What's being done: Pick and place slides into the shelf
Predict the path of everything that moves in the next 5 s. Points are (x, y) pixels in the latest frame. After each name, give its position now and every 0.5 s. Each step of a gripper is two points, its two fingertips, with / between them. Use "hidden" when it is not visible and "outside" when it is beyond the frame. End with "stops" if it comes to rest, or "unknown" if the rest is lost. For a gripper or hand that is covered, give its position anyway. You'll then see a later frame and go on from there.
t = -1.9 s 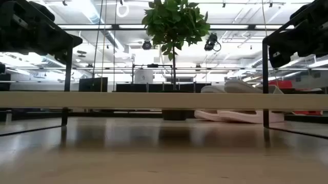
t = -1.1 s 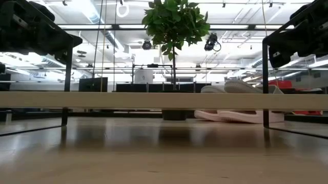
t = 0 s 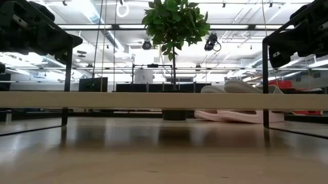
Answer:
robot's left gripper: (83, 42)/(81, 41) (83, 42)/(81, 41) (82, 42)/(82, 41) (83, 42)/(81, 41) (83, 42)/(82, 41) (82, 41)/(82, 41) (81, 5)/(80, 4) (78, 0)/outside (81, 1)/outside outside outside
robot's right gripper: (260, 41)/(258, 42) (260, 41)/(258, 42) (260, 41)/(258, 42) (260, 40)/(258, 42) (260, 41)/(258, 42) (260, 40)/(258, 42) (256, 23)/(255, 25) (258, 11)/(257, 13) outside outside outside

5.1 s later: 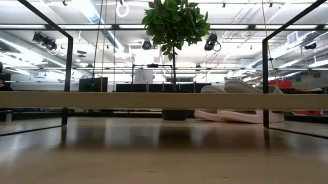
robot's left gripper: outside outside outside (123, 9)/(123, 8) (120, 13)/(121, 13) stops
robot's right gripper: outside outside outside (250, 24)/(250, 24) (259, 55)/(260, 55) (258, 73)/(265, 74) (261, 80)/(275, 81) (259, 84)/(276, 86) (260, 91)/(276, 92) (260, 94)/(276, 96) (262, 99)/(279, 99)

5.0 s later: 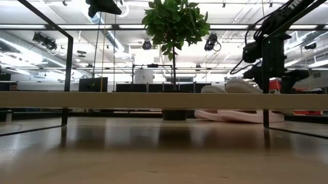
white slide sandal: (255, 96) (255, 96) (248, 95) (244, 95) (240, 95) (237, 94) (236, 94) (236, 94) (232, 93) (227, 92) hidden
pink slide sandal: (251, 113) (251, 113) (242, 113) (237, 113) (233, 114) (230, 114) (229, 114) (229, 114) (226, 114) (221, 114) (219, 114)
robot's right gripper: (262, 99)/(279, 99) (260, 102)/(277, 103) (251, 94)/(265, 100) (247, 90)/(260, 98) (242, 85)/(254, 95) (243, 87)/(253, 95) (234, 85)/(244, 94) (237, 91)/(249, 102) (232, 86)/(241, 99) (234, 90)/(234, 92) (232, 77)/(232, 77)

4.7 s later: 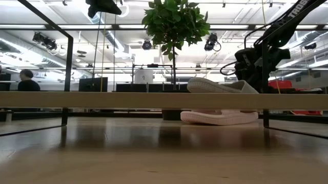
white slide sandal: (225, 91) hidden hidden hidden hidden (275, 3) (279, 11) (279, 22) (279, 26) (280, 32) (281, 50)
robot's right gripper: (233, 89)/(234, 90) (232, 58)/(232, 58) outside outside outside outside outside outside (249, 6)/(249, 6) (234, 2)/(234, 2) (239, 17)/(239, 17)

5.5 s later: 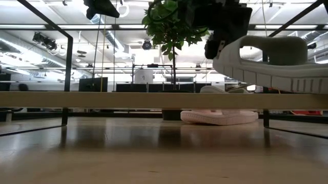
white slide sandal: (282, 67) (281, 71) (279, 74) (278, 78) stops
robot's right gripper: (234, 47)/(234, 47) (230, 53)/(230, 53) (227, 56)/(227, 56) (235, 71)/(235, 71) (234, 70)/(232, 73) (237, 62)/(231, 72) (232, 36)/(230, 48) (238, 40)/(245, 43) (244, 69)/(255, 72) (242, 79)/(256, 85) (238, 82)/(253, 88)

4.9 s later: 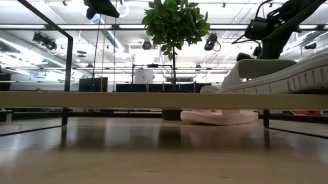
white slide sandal: (228, 98) (228, 98) (229, 98) (229, 98) (228, 98) (227, 98) (232, 85) (239, 64) (233, 12) hidden hidden
robot's right gripper: (241, 82)/(256, 87) (235, 91)/(250, 96) (238, 95)/(252, 100) (239, 99)/(255, 103) (238, 99)/(250, 103) (244, 101)/(245, 101) (243, 90)/(244, 90) (244, 48)/(244, 48) (240, 1)/(240, 2) outside outside

